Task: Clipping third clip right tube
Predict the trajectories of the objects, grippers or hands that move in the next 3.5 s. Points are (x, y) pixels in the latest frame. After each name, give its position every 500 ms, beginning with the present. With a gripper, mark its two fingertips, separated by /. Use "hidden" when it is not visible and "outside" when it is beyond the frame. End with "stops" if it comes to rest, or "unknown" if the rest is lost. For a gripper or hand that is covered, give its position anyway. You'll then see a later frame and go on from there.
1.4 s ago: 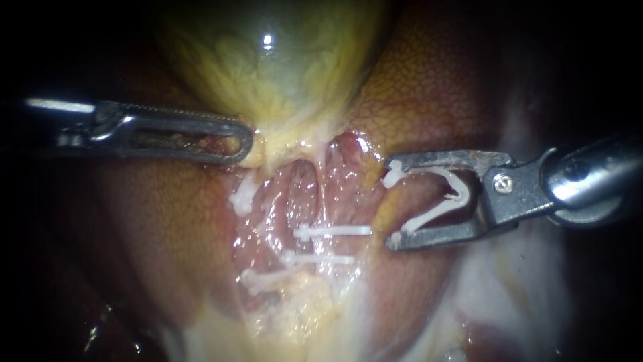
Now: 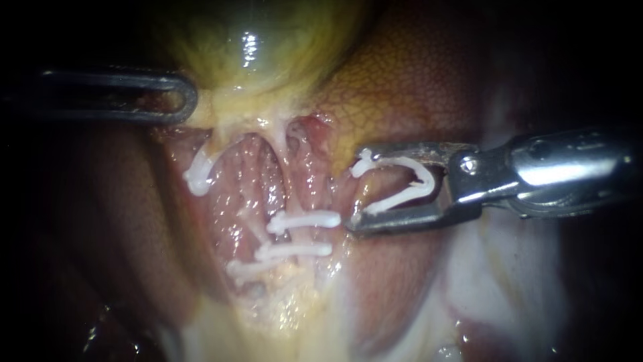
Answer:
white surgical clip: (396, 184) (359, 185) (319, 187) (286, 183) (280, 182) (278, 165) (280, 154) (279, 154)
right gripper: (356, 153)/(348, 226) (324, 156)/(312, 221) (287, 164)/(274, 219) (248, 164)/(245, 212) (236, 165)/(242, 211) (232, 148)/(239, 192) (232, 146)/(236, 172) (231, 153)/(231, 171)

